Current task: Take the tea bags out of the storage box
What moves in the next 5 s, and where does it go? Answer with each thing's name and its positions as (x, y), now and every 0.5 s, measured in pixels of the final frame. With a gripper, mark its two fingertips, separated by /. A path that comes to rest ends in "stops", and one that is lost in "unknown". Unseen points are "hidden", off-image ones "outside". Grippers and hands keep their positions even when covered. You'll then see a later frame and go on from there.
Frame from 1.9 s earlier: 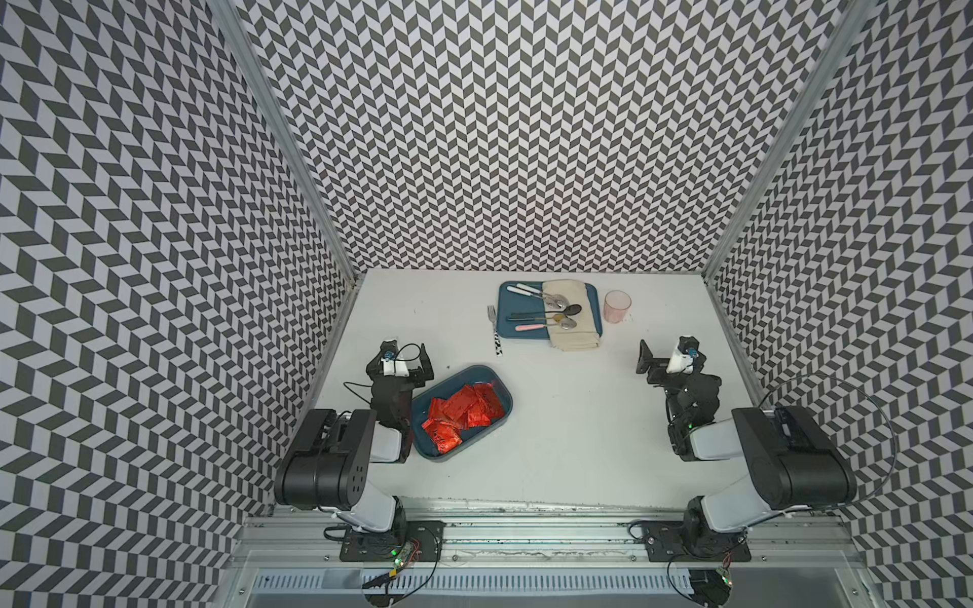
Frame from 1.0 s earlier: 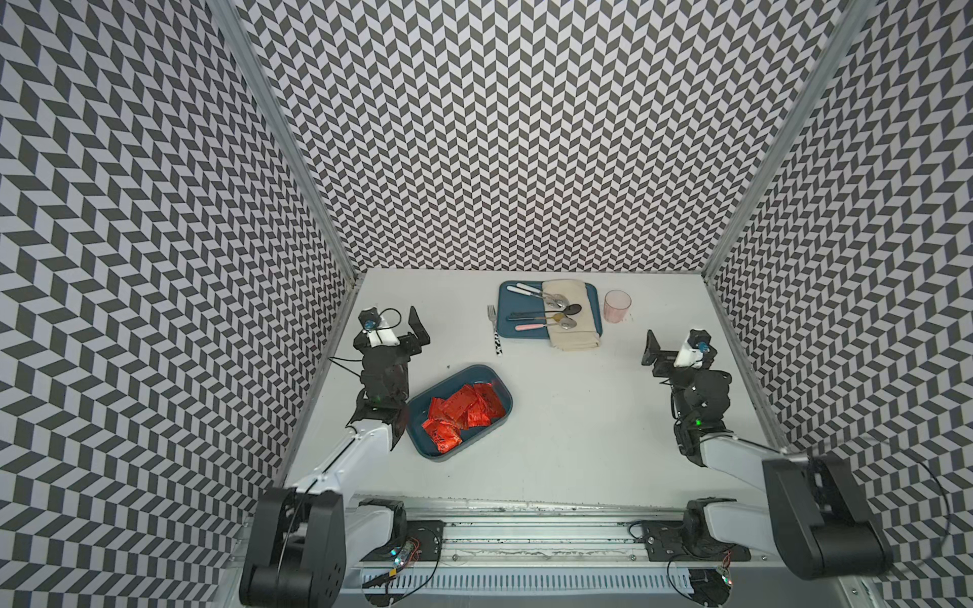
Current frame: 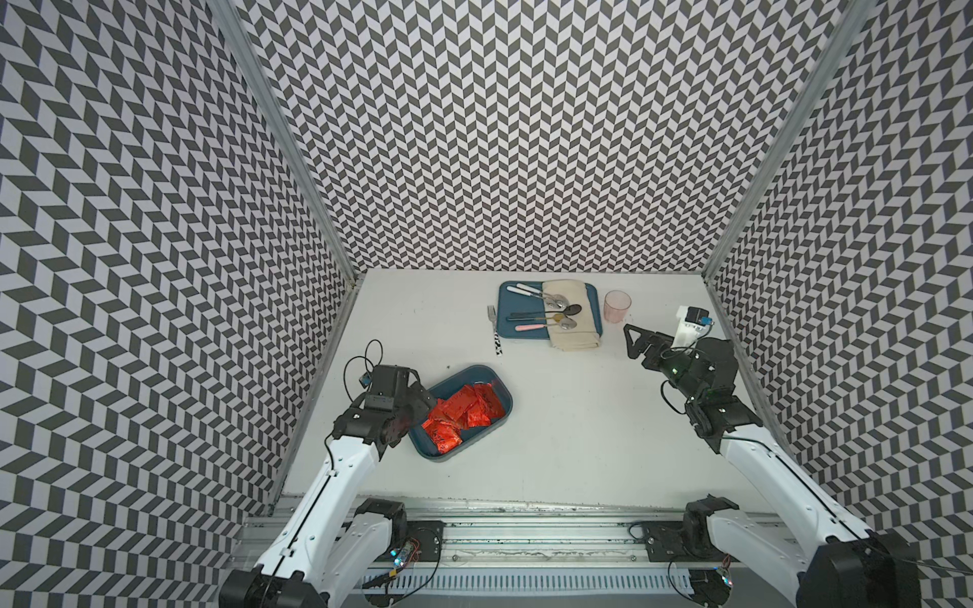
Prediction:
teal storage box: (459, 410) (465, 407) (467, 406) (469, 405) (472, 404) (475, 398) (480, 382) (480, 390) stops
red tea bag: (450, 410) (453, 409) (455, 409) (457, 407) (459, 405) (461, 399) (468, 379) (464, 388) (462, 394) (462, 394) hidden
red tea bag: (462, 401) (465, 398) (467, 398) (468, 397) (470, 394) (471, 389) (480, 371) hidden hidden hidden hidden
red tea bag: (490, 400) (494, 397) (496, 397) (497, 395) (498, 392) (497, 385) (511, 374) hidden hidden (509, 389) (509, 389)
red tea bag: (441, 433) (445, 433) (448, 432) (450, 431) (452, 429) (453, 422) (456, 401) (454, 409) stops
red tea bag: (442, 415) (447, 415) (447, 415) (449, 414) (450, 412) (452, 405) (456, 382) (455, 389) stops
red tea bag: (476, 409) (479, 406) (480, 406) (482, 405) (483, 403) (483, 397) (491, 383) hidden hidden hidden hidden
robot's left gripper: (402, 424)/(428, 397) (416, 433)/(429, 420) (415, 432)/(429, 418) (419, 434)/(432, 421) (423, 435)/(430, 428) (426, 423)/(428, 421) (428, 396)/(431, 395) stops
robot's right gripper: (624, 327)/(653, 335) (621, 333)/(649, 340) (619, 336)/(647, 344) (618, 337)/(647, 344) (617, 339)/(645, 347) (603, 344)/(627, 347) (498, 383)/(515, 360) (455, 425)/(472, 403) (454, 412)/(470, 395) (456, 397)/(463, 390) (447, 400)/(462, 385)

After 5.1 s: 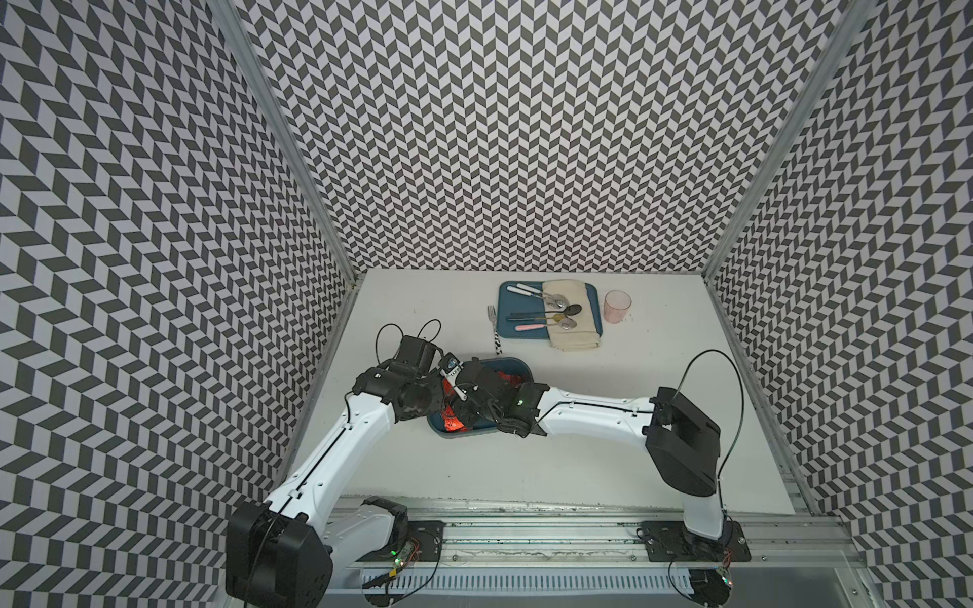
red tea bag: hidden hidden hidden (552, 353) (556, 372) (552, 377) stops
red tea bag: hidden hidden (493, 401) (485, 397) (475, 392) stops
robot's left gripper: (431, 403)/(433, 402) (431, 403)/(433, 402) (427, 402)/(430, 402) (423, 402)/(425, 401) stops
robot's right gripper: (448, 399)/(461, 386) (456, 391)/(461, 387) (458, 381)/(459, 381) (533, 352)/(534, 352) (551, 366)/(552, 366) (545, 368)/(548, 368) (536, 370)/(544, 370) (505, 350)/(517, 346) (478, 398)/(486, 379) (466, 389)/(473, 370) (468, 394)/(475, 376)

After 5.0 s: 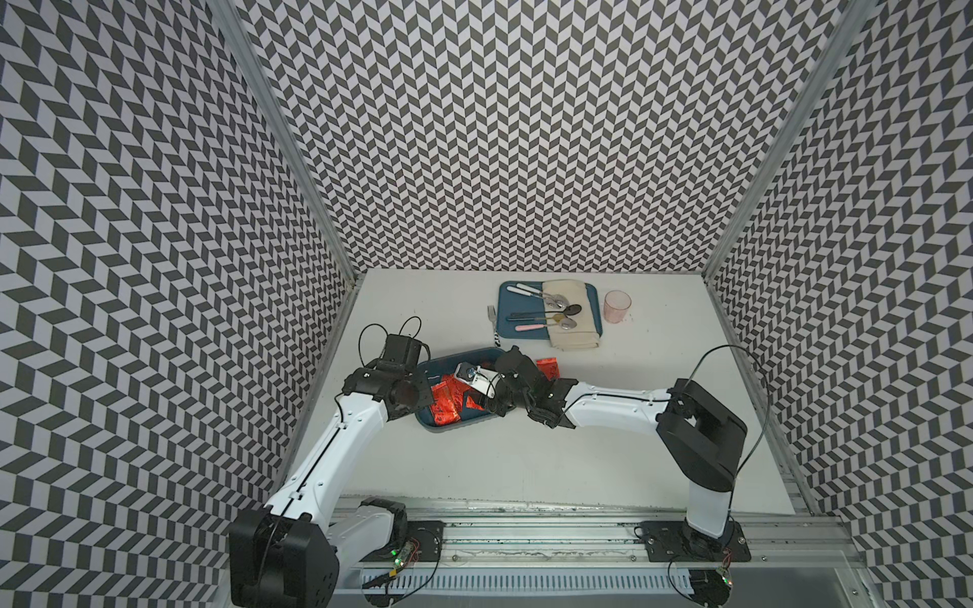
robot's right gripper: (468, 394)/(475, 376) (467, 393)/(474, 375) (463, 388)/(471, 369) (467, 373)/(475, 354) (488, 345)/(499, 328) (508, 324)/(520, 307) (508, 333)/(508, 333) (489, 367)/(498, 340) (473, 402)/(472, 372) (472, 384)/(471, 367) (469, 378)/(469, 377)

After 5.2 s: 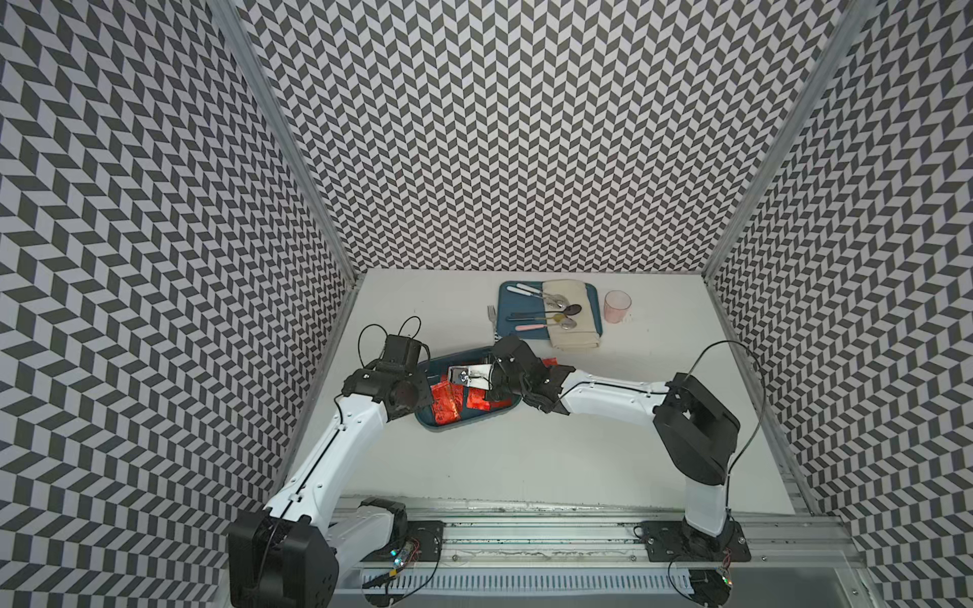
red tea bag: (470, 374) (470, 354) (493, 345) hidden (587, 377) (586, 378) (585, 378) (585, 378) hidden (585, 378) (585, 378)
robot's right gripper: (468, 372)/(469, 371) (470, 353)/(471, 352) (525, 321)/(525, 321) (574, 353)/(574, 353) (578, 364)/(579, 363) (576, 372)/(578, 372) (568, 367)/(575, 366) (484, 360)/(495, 355) (488, 389)/(500, 382) (491, 383)/(492, 383) (508, 351)/(509, 351)

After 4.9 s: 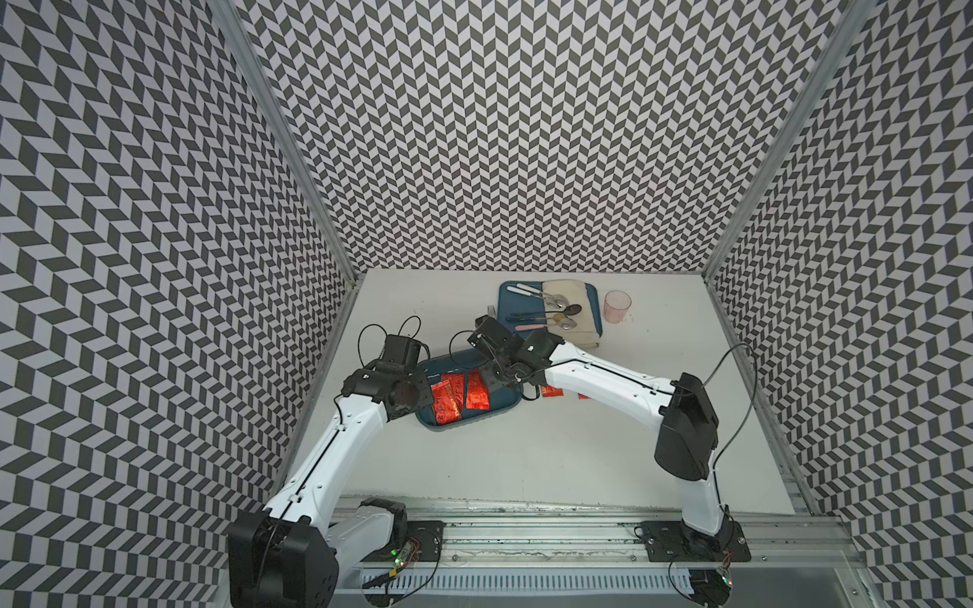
red tea bag: hidden (604, 348) (616, 369) (617, 371) (617, 374) hidden (617, 374) stops
red tea bag: (444, 403) (444, 403) (445, 401) (445, 401) (445, 401) (445, 401) (445, 401) (445, 401) (442, 401) (443, 397) (456, 367)
robot's right gripper: (496, 367)/(497, 367) (590, 336)/(591, 336) (611, 369)/(612, 369) (609, 372)/(611, 371) (602, 377)/(612, 374) (516, 346)/(525, 343) (452, 392)/(461, 387) (447, 399)/(457, 395) (447, 400)/(452, 398) (446, 399)/(447, 398) (452, 377)/(452, 376)

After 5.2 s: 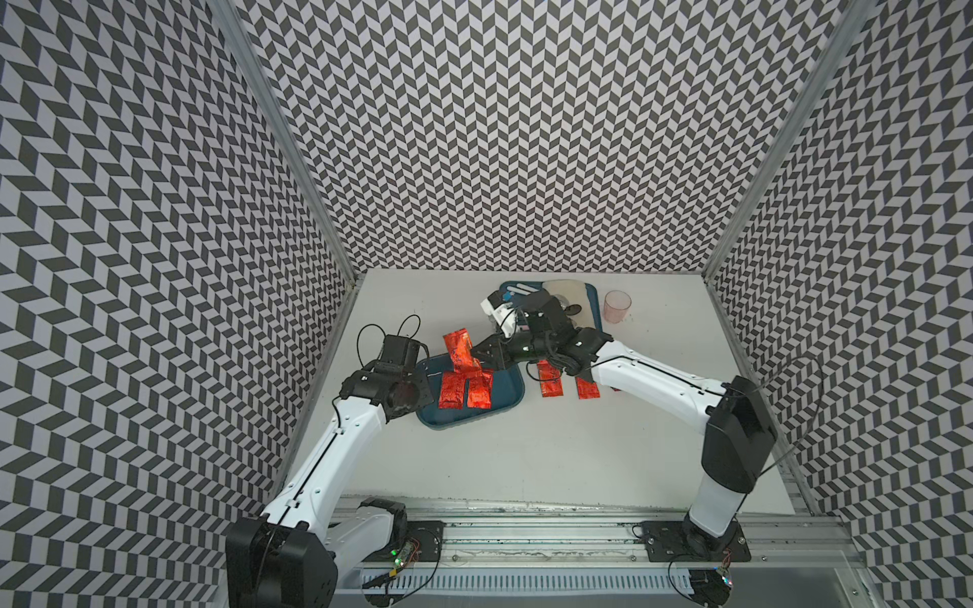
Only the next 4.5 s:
red tea bag: (462, 353) (547, 375) (559, 426) stops
robot's right gripper: (473, 351)/(473, 351) (558, 382)/(559, 382) (567, 429)/(567, 429) (567, 428)/(567, 428) (568, 427)/(573, 428) (556, 389)/(562, 388) (467, 393)/(476, 390) (454, 395)/(465, 394) (449, 393)/(457, 392) (450, 388)/(451, 388)

